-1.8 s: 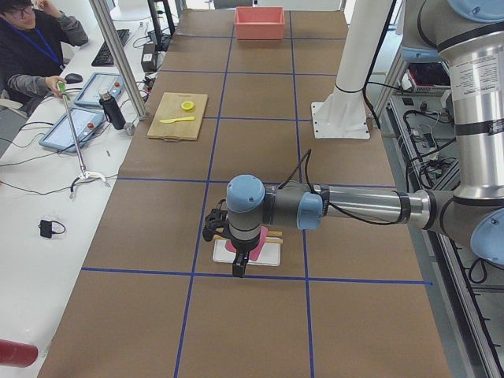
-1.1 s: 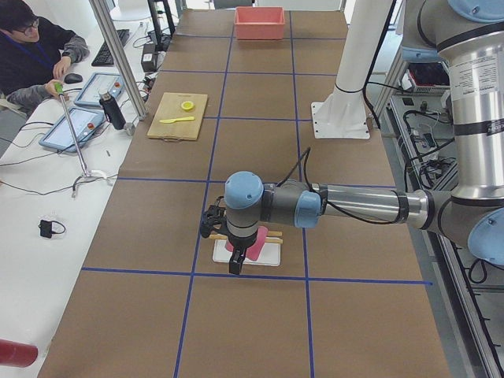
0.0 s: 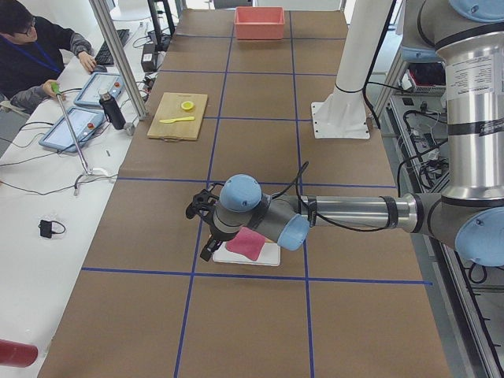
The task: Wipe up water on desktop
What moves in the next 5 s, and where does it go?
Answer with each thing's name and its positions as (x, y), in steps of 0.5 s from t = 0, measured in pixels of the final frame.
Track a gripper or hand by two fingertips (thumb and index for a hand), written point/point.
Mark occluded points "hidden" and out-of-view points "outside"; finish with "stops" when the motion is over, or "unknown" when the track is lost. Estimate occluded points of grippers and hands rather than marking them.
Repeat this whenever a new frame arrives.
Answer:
reacher stick with green handle: (75, 135) (51, 99) (27, 63) (14, 31) (44, 23) (73, 15) (88, 12) (91, 12) stops
hand on the left: (56, 83)/(58, 90) (50, 80)/(54, 85) (44, 77)/(50, 81) (42, 72)/(49, 76) (58, 64)/(65, 68) (74, 56)/(80, 60) (80, 54)/(86, 58) stops
hand on the right: (85, 65)/(91, 71) (91, 60)/(97, 62) (97, 54)/(103, 54) (104, 48)/(110, 45) (115, 38)/(123, 36) (127, 29)/(135, 27) (133, 25)/(141, 23) (135, 24)/(144, 21) stops
robot's left gripper: (208, 254)/(225, 232) (207, 251)/(222, 227) (230, 259)/(234, 231) (242, 253)/(242, 226) (245, 258)/(246, 232) (243, 252)/(244, 233) (243, 250)/(244, 232) (242, 247)/(244, 231) (243, 244)/(244, 233) stops

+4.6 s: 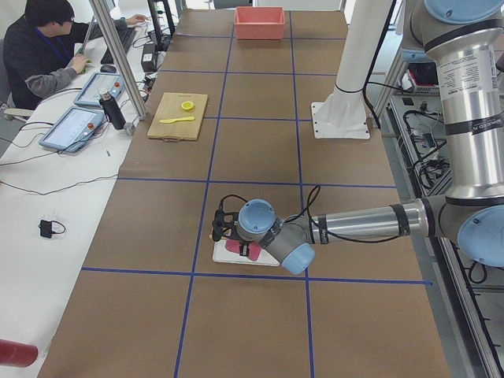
pink cloth: (248, 243) (248, 243) (247, 243) (245, 240) (243, 236) (241, 231) (232, 211) (222, 181) (218, 150) (223, 126) (229, 111)
reacher stick with green handle: (94, 14) (94, 14) (90, 13) (86, 11) (82, 11) (78, 10) (80, 10) (83, 11) (87, 11) stops
hand on the right: (139, 22)/(148, 19) (136, 25)/(146, 21) (115, 38)/(122, 38) (98, 48)/(102, 50) (90, 51)/(93, 55) (82, 55)/(83, 60) (80, 59)/(81, 65) stops
robot's left gripper: (242, 243)/(243, 233) (243, 241)/(243, 235) (243, 238)/(243, 238) (243, 237)/(243, 237) (244, 232)/(244, 232) (244, 222)/(244, 221) (234, 202)/(234, 202) (220, 173)/(220, 173) (220, 146)/(220, 146) (226, 121)/(226, 120) (233, 103)/(233, 103)
robot's right gripper: (251, 5)/outside (251, 5)/outside (251, 5)/outside (251, 5)/outside (251, 5)/outside (250, 5)/outside (249, 4)/outside (247, 3)/outside (244, 9)/(243, 4) (243, 16)/(242, 14) (243, 24)/(244, 24)

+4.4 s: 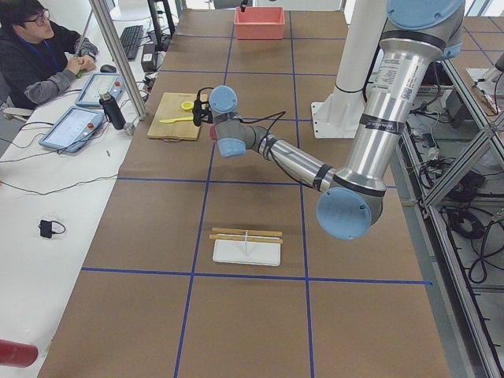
pink cloth: (221, 131) (228, 116) (234, 101) (237, 92) (239, 86) (241, 81) (243, 79) (245, 78) (246, 76) stops
robot's left gripper: (224, 127)/(224, 127) (231, 108)/(231, 107) (236, 93)/(236, 93) (239, 83)/(239, 82) (240, 78)/(240, 78) (243, 74)/(243, 74) (245, 71)/(245, 70) (246, 69)/(246, 69) (249, 69)/(249, 68) stops
robot's right gripper: (243, 14)/(242, 10) (243, 21)/(244, 20) (239, 32)/(241, 32) (237, 41)/(240, 42) (239, 44)/(242, 47) (240, 50)/(244, 56) (241, 56)/(244, 64) (238, 60)/(242, 70) (234, 60)/(239, 71) (229, 64)/(236, 76) (230, 67)/(238, 79)

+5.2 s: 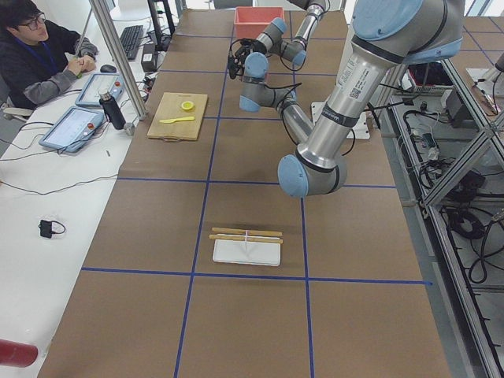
robot's right gripper: (231, 67)/(239, 80) (233, 69)/(241, 82) (234, 70)/(241, 82) (232, 71)/(239, 81) (226, 71)/(233, 80) (224, 70)/(232, 73) (224, 72)/(233, 69) (222, 77)/(230, 72) (226, 81)/(233, 74) (228, 80)/(236, 70) (230, 78)/(238, 68)

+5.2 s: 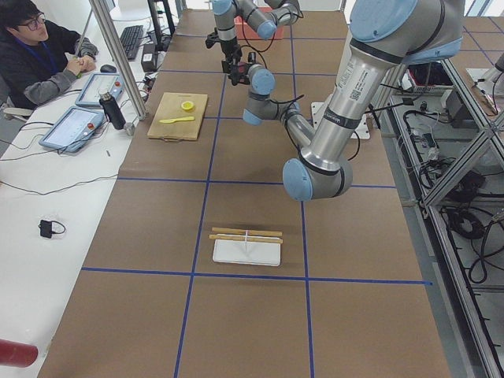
robot's left gripper: (250, 65)/(250, 65) (249, 62)/(249, 61) (250, 61)/(250, 60) (250, 60)/(250, 60) (250, 61)/(250, 60) (249, 67)/(250, 55) (245, 80)/(247, 59) (228, 93)/(230, 71) (206, 110)/(211, 86) (194, 146)/(202, 122) (161, 166)/(178, 145)
robot's right gripper: (230, 78)/(238, 68) (233, 79)/(240, 70) (238, 78)/(242, 73) (242, 74)/(242, 73) (242, 73)/(242, 73) (242, 72)/(242, 72) (241, 71)/(241, 71) (240, 68)/(240, 67) stops

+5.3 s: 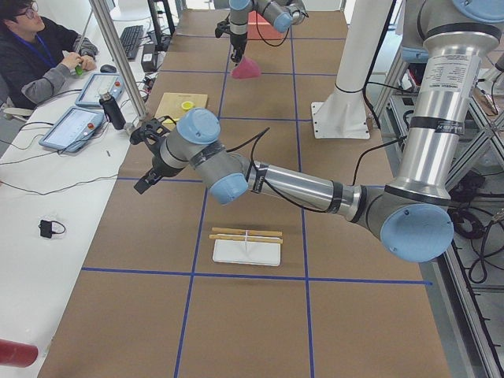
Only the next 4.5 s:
pink cloth: (246, 68) (244, 74) (245, 90) (247, 101) (241, 92) (232, 80) (233, 88) (234, 97) (235, 95) (239, 80)
hand on the left: (66, 52)/(80, 57) (31, 25)/(35, 18) (22, 25)/(24, 18) (18, 25)/(21, 19) (17, 24)/(20, 18) (18, 24)/(21, 17) (20, 24)/(24, 16) (22, 24)/(27, 14) (20, 26)/(24, 15) (12, 28)/(14, 19)
robot's left gripper: (142, 188)/(164, 171) (151, 222)/(173, 202) (166, 242)/(187, 220) (174, 250)/(194, 227) stops
robot's right gripper: (237, 67)/(238, 66) (236, 71)/(236, 71) (238, 83)/(238, 83) (239, 98)/(239, 98) (234, 88)/(234, 88) (222, 69)/(223, 68) (225, 80)/(225, 80) (225, 97)/(225, 97) (230, 84)/(230, 83) (230, 69)/(230, 68)

